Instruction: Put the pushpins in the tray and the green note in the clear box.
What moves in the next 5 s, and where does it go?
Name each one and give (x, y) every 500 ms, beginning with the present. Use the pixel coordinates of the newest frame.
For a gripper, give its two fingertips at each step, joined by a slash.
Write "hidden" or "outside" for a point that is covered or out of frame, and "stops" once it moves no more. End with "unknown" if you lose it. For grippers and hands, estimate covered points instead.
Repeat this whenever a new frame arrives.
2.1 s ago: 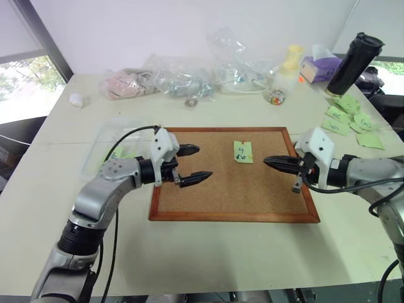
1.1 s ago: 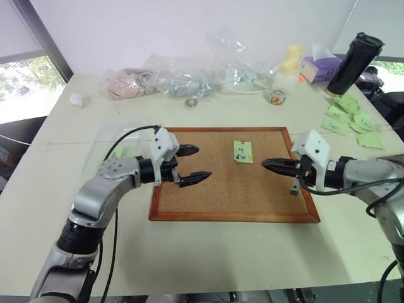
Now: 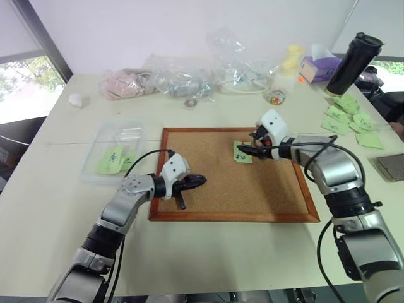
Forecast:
red pushpin: (242, 143) (241, 143) (239, 143) (285, 112) (316, 146) (307, 151) hidden (303, 148) stops
yellow pushpin: (250, 156) (249, 156) (246, 156) (251, 157) (251, 158) (251, 158) (251, 158) (251, 158) (251, 159) (279, 149) (316, 138)
right gripper: (237, 146)/(249, 134) (236, 145)/(249, 137) (237, 143)/(239, 141) (283, 112)/(286, 110) (315, 146)/(321, 144) (301, 149)/(319, 146) (276, 148)/(291, 142) (241, 160)/(254, 151) (249, 159)/(252, 157) (277, 148)/(280, 146) (314, 136)/(317, 135)

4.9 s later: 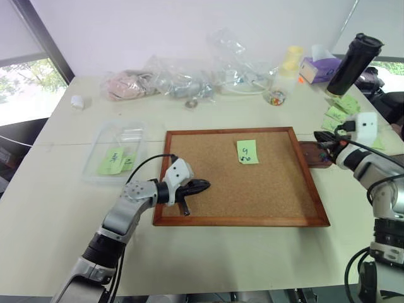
yellow pushpin: (316, 134) (319, 150) (306, 151) hidden hidden hidden (308, 156) stops
dark pushpin: (242, 158) (242, 158) (234, 162) (234, 162) (234, 162) (234, 162) (234, 162) (234, 162) (234, 162) (238, 160) (234, 172)
green paper note: (247, 152) (247, 152) (239, 155) (238, 155) (238, 155) (238, 155) (238, 155) (238, 155) (238, 155) (243, 151) (237, 161)
wood-framed cork board: (237, 176) (237, 176) (228, 179) stops
left gripper: (211, 184)/(209, 182) (210, 185)/(208, 182) (203, 187)/(201, 185) (202, 187)/(200, 185) (201, 187)/(200, 185) (202, 187)/(200, 185) (202, 187)/(200, 185) (202, 187)/(200, 185) (202, 187)/(200, 185) (201, 188)/(200, 185) (208, 169)/(200, 159)
right gripper: (314, 133)/(316, 132) (317, 150)/(319, 148) (303, 148)/(306, 148) (301, 154)/(314, 150) (286, 156)/(300, 150) (261, 158)/(275, 150) (237, 161)/(249, 150) (231, 162)/(241, 153) (231, 162)/(235, 159) (236, 160)/(238, 158) (232, 173)/(234, 170)

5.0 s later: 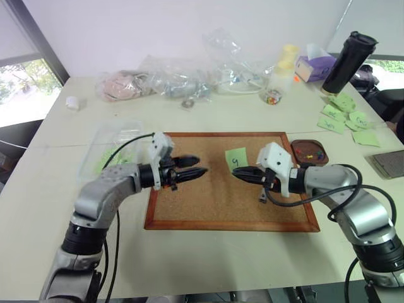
dark pushpin: (234, 172) (229, 170) (227, 172) (252, 165) (284, 155) (309, 148) (307, 152) (305, 151) hidden hidden hidden
green paper note: (237, 161) (231, 156) (230, 160) (225, 165) (220, 168) (215, 170) (216, 169) (211, 165) (139, 107) (109, 143) (112, 161)
left gripper: (208, 169)/(200, 159) (230, 163)/(219, 153) (232, 162)/(229, 160) (226, 163)/(224, 162) (221, 166)/(218, 164) (215, 167)/(213, 166) (216, 167)/(213, 165) (212, 163)/(210, 162) (138, 106)/(134, 105) (119, 135)/(104, 132) (157, 138)/(135, 126)
right gripper: (232, 173)/(234, 170) (227, 170)/(229, 168) (224, 173)/(227, 170) (250, 165)/(253, 163) (282, 155)/(285, 153) (307, 146)/(312, 145) (305, 153)/(315, 148) (290, 133)/(301, 126) (232, 168)/(238, 155) (225, 162)/(230, 150) (230, 162)/(235, 150)

